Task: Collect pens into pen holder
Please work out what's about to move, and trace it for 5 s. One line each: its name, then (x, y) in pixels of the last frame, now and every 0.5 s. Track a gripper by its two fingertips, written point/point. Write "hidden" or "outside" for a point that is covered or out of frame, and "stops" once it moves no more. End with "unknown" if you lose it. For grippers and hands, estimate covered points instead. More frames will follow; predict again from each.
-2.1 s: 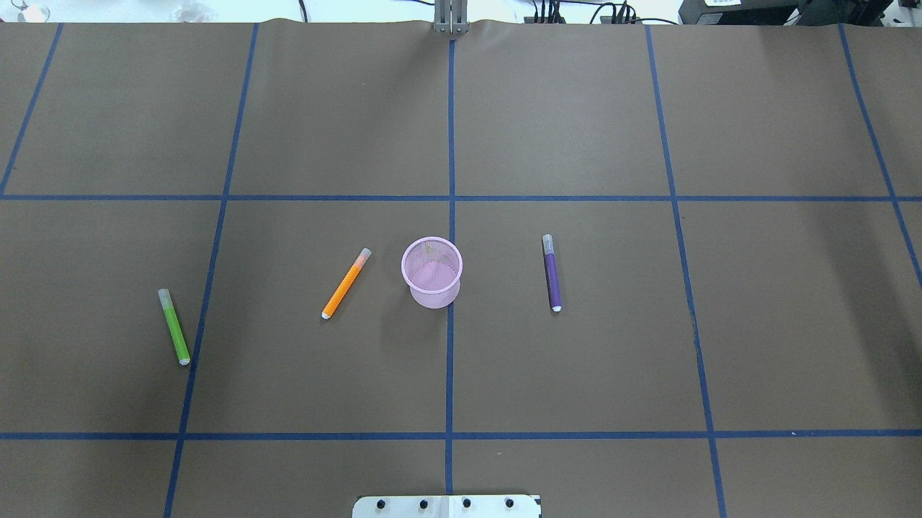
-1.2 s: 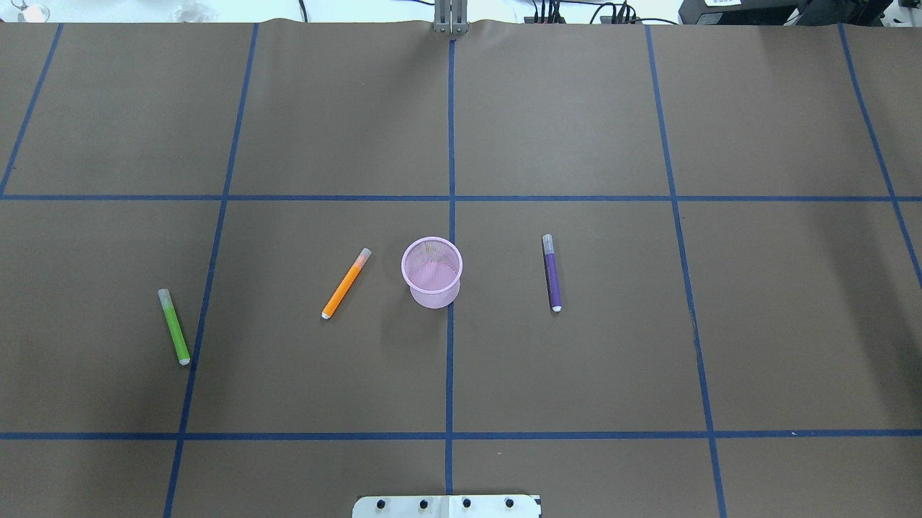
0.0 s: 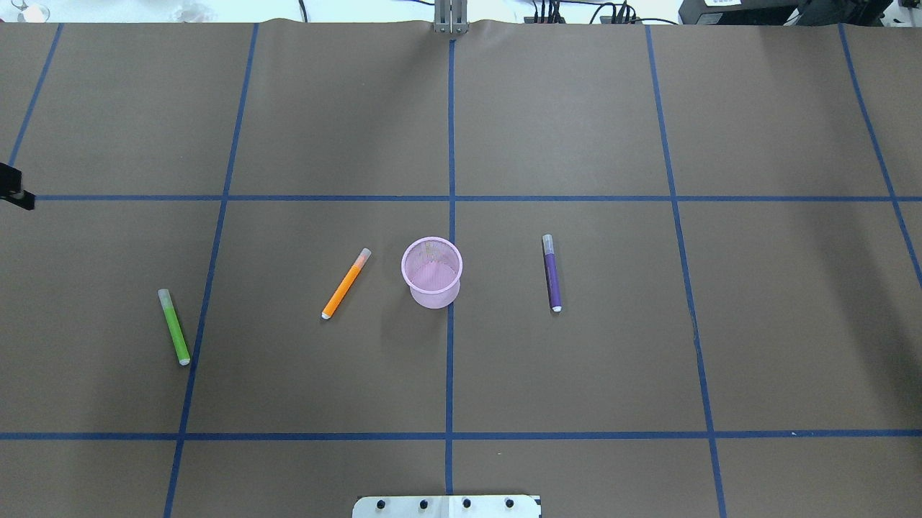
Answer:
green pen: (174, 327) (174, 327) (174, 327) (174, 327) (174, 327) (174, 327) (174, 327) (174, 327) (172, 321) (183, 267) (223, 160)
robot's left gripper: outside/(28, 206) (75, 270)/(134, 251) (116, 294)/(174, 277) (135, 295)/(188, 281) (145, 302)/(189, 290) (150, 310)/(189, 301) (154, 311)/(185, 303) (158, 311)/(179, 306) (169, 309)/(179, 306) (172, 241)/(182, 237) (207, 130)/(218, 126)

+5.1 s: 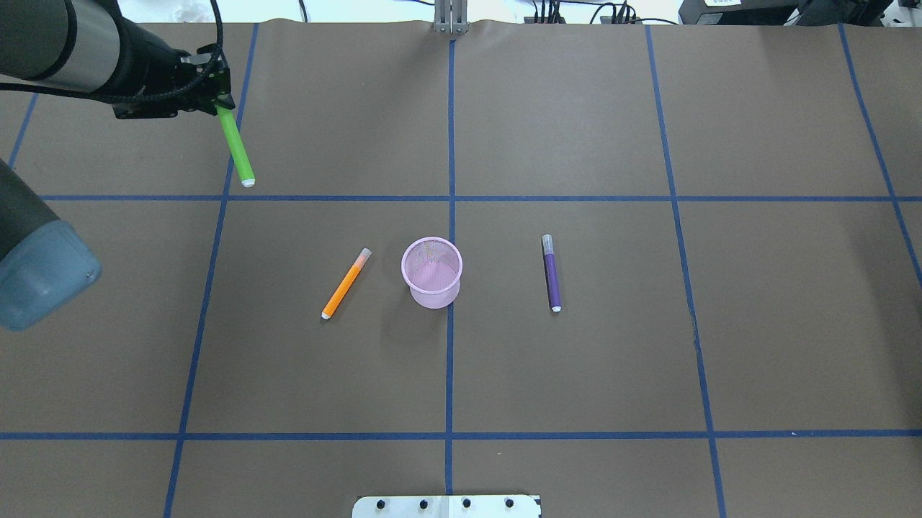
green pen: (232, 137) (291, 131) (349, 126) (379, 133) (393, 149) (398, 151) (399, 151) (398, 152) (398, 152) (403, 163) (410, 178)
robot's left gripper: (219, 108)/(230, 103) (312, 87)/(324, 83) (344, 96)/(357, 93) (365, 105)/(377, 102) (382, 122)/(394, 120) (385, 122)/(397, 120) (386, 122)/(398, 120) (386, 123)/(397, 120) (386, 123)/(397, 120) (388, 134)/(399, 131) (401, 157)/(413, 156)

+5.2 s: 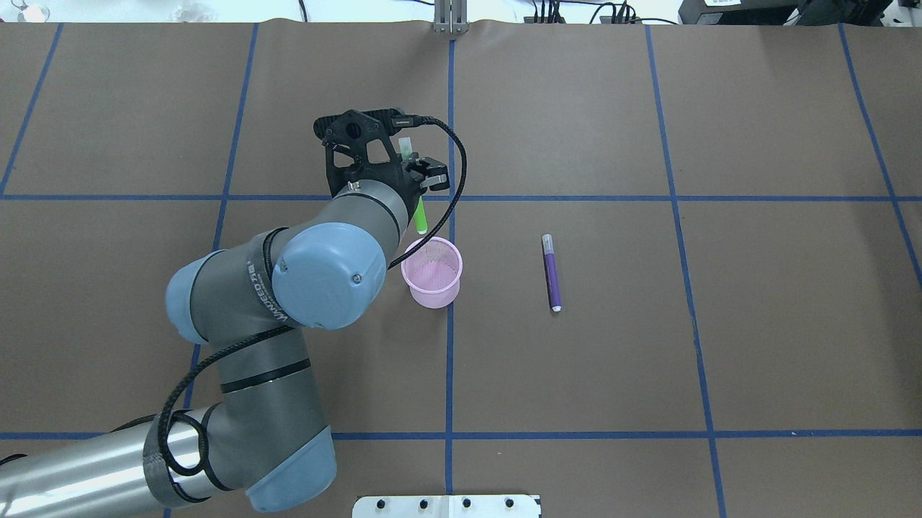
green pen: (413, 186) (421, 201) hidden hidden (429, 263) stops
yellow pen: hidden hidden hidden hidden hidden hidden (857, 53) (782, 75) (729, 88) (707, 93) (686, 95)
robot's left gripper: (403, 160)/(414, 159) (412, 181)/(423, 180) (426, 214)/(437, 213) (432, 219)/(445, 219) (407, 222)/(457, 221) (342, 199)/(399, 198) (301, 206)/(358, 214) (327, 243)/(378, 258) (332, 253)/(378, 272) (328, 254)/(374, 274) (331, 257)/(371, 275)
robot's right gripper: outside outside outside outside outside outside (865, 23)/(873, 23) (777, 51)/(785, 51) (728, 66)/(735, 65) (703, 70)/(711, 69) (681, 75)/(689, 73)

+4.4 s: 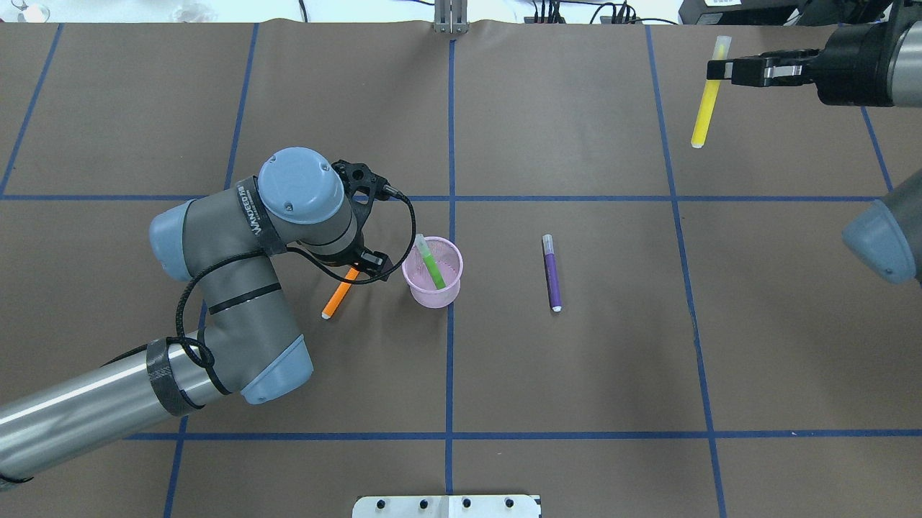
orange pen: (346, 283) (346, 283) (344, 283) (343, 285) (335, 271) (311, 235) (273, 195) (237, 171) (235, 169) (233, 168) (236, 156)
yellow pen: (710, 92) (688, 95) (682, 97) (680, 98) (674, 92) (639, 90) (538, 116) (462, 161) (452, 190) (442, 219) (437, 238)
robot's left gripper: (329, 254)/(374, 274) (330, 257)/(371, 275) (344, 263)/(361, 271) (349, 267)/(357, 270) (341, 257)/(350, 260) (318, 220)/(327, 224) (281, 177)/(289, 180) (244, 157)/(253, 161) stops
robot's right gripper: (707, 70)/(715, 69) (684, 74)/(691, 72) (677, 78)/(685, 76) (677, 77)/(685, 76) (670, 71)/(678, 69) (636, 68)/(644, 66) (521, 97)/(530, 95) (454, 143)/(464, 140) (431, 178)/(441, 175) (429, 208)/(439, 204) (426, 219)/(444, 211)

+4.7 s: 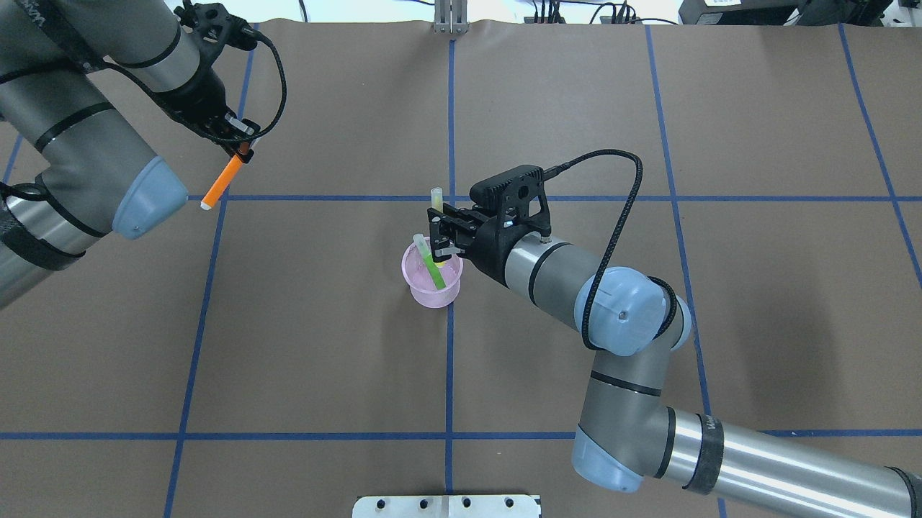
orange pen: (232, 167) (238, 150) (245, 132) (267, 117) (316, 139) (382, 211) (415, 235) (423, 235) (434, 225) (433, 227) (440, 234)
yellow pen: (438, 230) (436, 242) (433, 255) stops
robot's left gripper: (239, 155)/(248, 159) (241, 154)/(249, 158) (249, 130)/(258, 134) (259, 73)/(270, 74) (321, 130)/(332, 130) (374, 187)/(385, 187) (414, 217)/(424, 219) (421, 212)/(431, 215) (430, 202)/(439, 205) (430, 205)/(439, 207) (438, 206)/(448, 208)
robot's right gripper: (430, 213)/(440, 210) (417, 224)/(454, 210) (427, 217)/(481, 202) (520, 193)/(577, 191) (565, 201)/(623, 206) (576, 210)/(634, 217) (576, 214)/(633, 221) (575, 220)/(632, 226) (572, 223)/(629, 229) stops

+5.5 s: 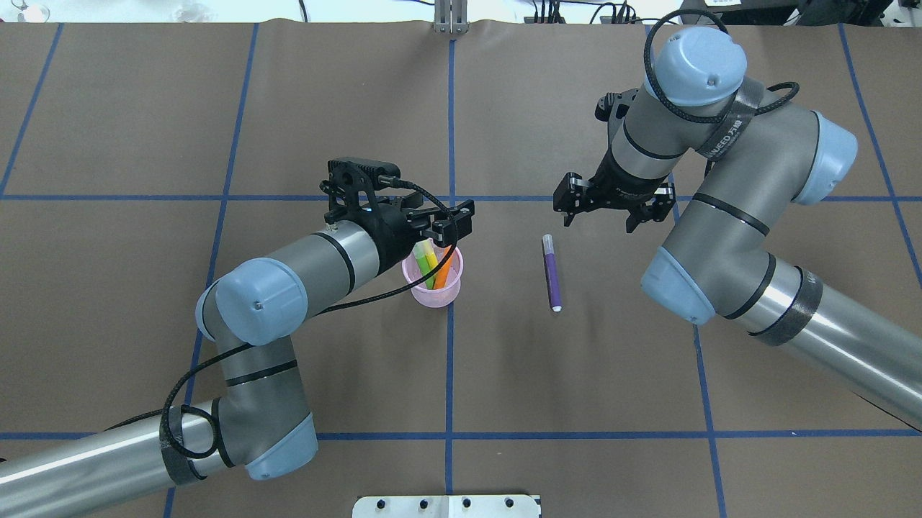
purple pen: (552, 273) (552, 273) (552, 273) (552, 273) (552, 273) (552, 273) (552, 273) (552, 273) (552, 272) (550, 260) (539, 199)
robot's left gripper: (427, 196)/(469, 204) (376, 164)/(427, 170) (258, 113)/(311, 114) (179, 96)/(230, 99) (172, 93)/(224, 96) (172, 92)/(223, 95) (171, 93)/(222, 96) (169, 92)/(221, 95) (167, 94)/(219, 96) (166, 92)/(217, 95) (158, 100)/(210, 102)
robot's right gripper: (567, 224)/(624, 230) (555, 234)/(610, 238) (543, 248)/(596, 248) (539, 255)/(590, 252) (539, 254)/(574, 252) (538, 253)/(571, 251) (534, 253)/(570, 251) (529, 256)/(564, 253) (537, 258)/(555, 256) (540, 246)/(550, 245) (526, 173)/(536, 172)

